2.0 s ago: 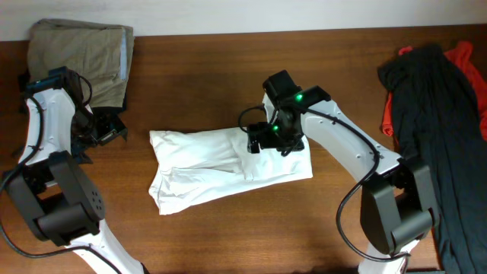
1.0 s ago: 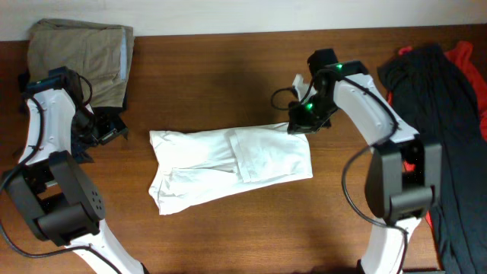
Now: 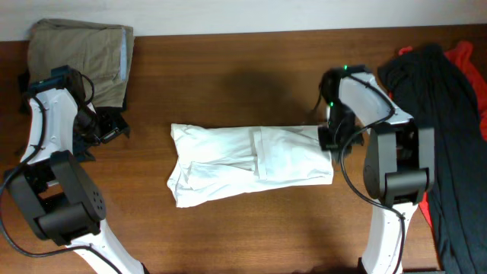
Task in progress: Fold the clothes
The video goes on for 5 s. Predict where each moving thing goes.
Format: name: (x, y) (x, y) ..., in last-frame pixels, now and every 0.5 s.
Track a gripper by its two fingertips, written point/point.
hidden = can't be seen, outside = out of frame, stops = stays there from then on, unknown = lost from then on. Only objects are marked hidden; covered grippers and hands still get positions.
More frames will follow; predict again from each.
white t-shirt: (245, 161) (237, 159) (230, 158) (239, 156) (239, 156) (164, 152) (183, 153) (202, 155) (204, 155) (207, 157) (213, 164)
robot's left gripper: (98, 159)/(129, 138) (98, 159)/(129, 138) (98, 158)/(129, 137) (141, 153)/(172, 138) (178, 163)/(191, 156) (111, 139)/(111, 139) (193, 132)/(193, 132) (214, 146)/(217, 146) (210, 137)/(225, 137) (209, 143)/(209, 143) (232, 167)/(232, 167)
robot's right gripper: (337, 162)/(337, 162) (248, 165)/(256, 164) (293, 142)/(302, 143) (342, 82)/(376, 86) (374, 82)/(410, 90) stops

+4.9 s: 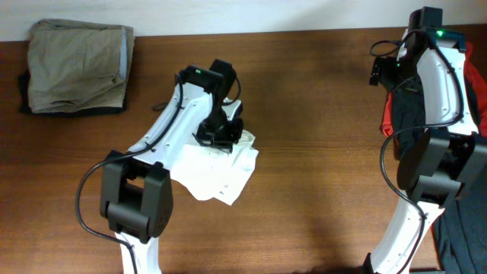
white t-shirt: (211, 161) (219, 175) (221, 177) (221, 177) (221, 179) (221, 181) (220, 182) (223, 188) (231, 198) (205, 150) (184, 122)
robot's left gripper: (231, 150)/(231, 150) (228, 206)/(228, 206) (205, 207)/(205, 207) (220, 170)/(220, 170) (242, 167)/(242, 167) (256, 197)/(256, 197) (175, 110)/(210, 113) (200, 143)/(218, 146) (221, 169)/(225, 169) (153, 129)/(166, 109) (169, 123)/(170, 123)

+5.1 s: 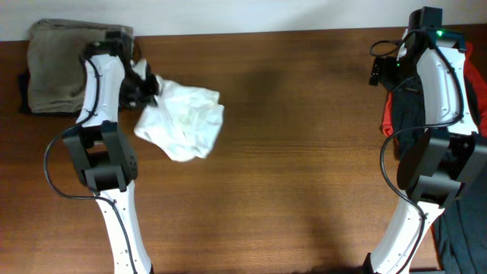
white t-shirt: (180, 119) (135, 66) (101, 52) (80, 57) (74, 62) stops
robot's left gripper: (157, 106)/(157, 106) (119, 48)/(119, 48) (83, 24)/(84, 24) (13, 66)/(45, 47) (56, 89)/(56, 89) (76, 68)/(76, 68) (115, 83)/(116, 83) (74, 100)/(111, 76) (124, 193)/(164, 175) (152, 163)/(189, 165) (134, 168)/(176, 174)

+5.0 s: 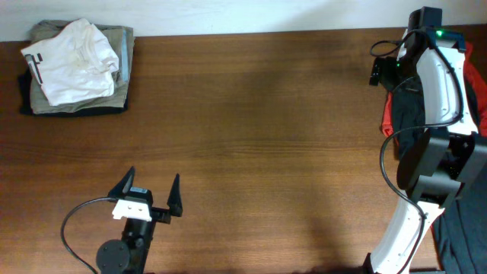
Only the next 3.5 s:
robot's right gripper: (375, 82)/(411, 90) (375, 82)/(411, 90) (364, 60)/(405, 64) (360, 56)/(414, 53) (333, 168)/(373, 163) (340, 164)/(379, 160) stops

